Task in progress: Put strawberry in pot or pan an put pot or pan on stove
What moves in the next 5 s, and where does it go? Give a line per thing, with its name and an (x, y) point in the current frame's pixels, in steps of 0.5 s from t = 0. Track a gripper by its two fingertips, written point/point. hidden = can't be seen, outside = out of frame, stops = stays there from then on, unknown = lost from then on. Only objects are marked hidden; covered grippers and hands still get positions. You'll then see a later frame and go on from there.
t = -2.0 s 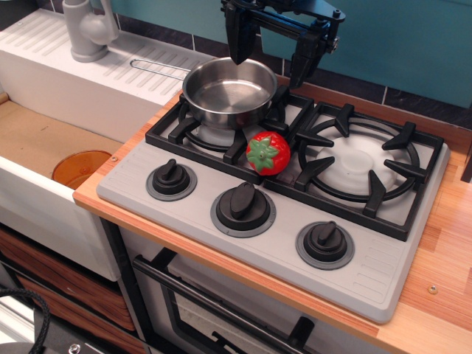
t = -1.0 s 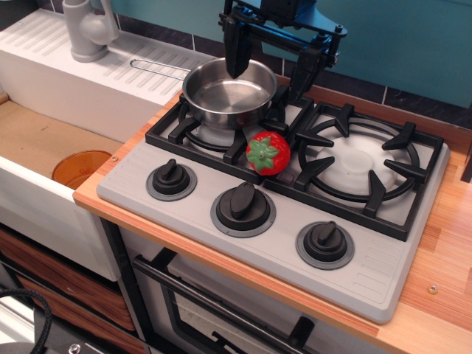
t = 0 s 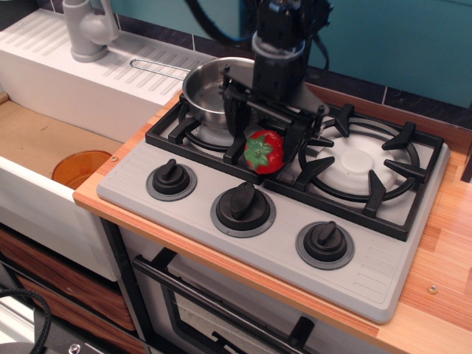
red toy strawberry: (265, 152) (262, 147) (254, 133) (240, 71) (215, 43) (226, 67) (237, 91) (237, 91) (237, 91) (235, 91) (225, 88)
black robot gripper: (236, 137)/(286, 161) (235, 150)/(282, 171) (226, 136)/(274, 157) (215, 76)/(259, 94) (191, 49)/(232, 66) (194, 60)/(237, 79) (196, 72)/(242, 91) (219, 82)/(268, 102) (241, 92)/(295, 114) (248, 104)/(299, 128) (243, 118)/(287, 138)

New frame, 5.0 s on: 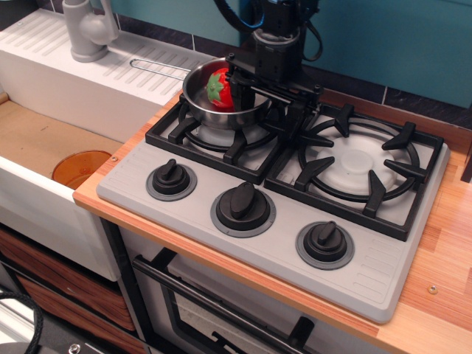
red toy strawberry: (225, 88) (236, 98) (239, 91) (271, 51) (302, 11) (342, 60) (346, 121) (346, 142) (333, 142) (346, 144) (362, 146)
steel pot with wire handle: (229, 93) (234, 100) (236, 93) (267, 53) (298, 13) (339, 67) (345, 127) (349, 146) stops
black robot gripper: (243, 118)/(287, 138) (254, 123)/(276, 134) (264, 115)/(275, 122) (302, 77)/(313, 84) (340, 40)/(351, 46) (376, 87)/(389, 95) (380, 149)/(393, 159) (377, 167)/(401, 181) (356, 156)/(417, 186) (314, 110)/(371, 138) (248, 67)/(300, 92)

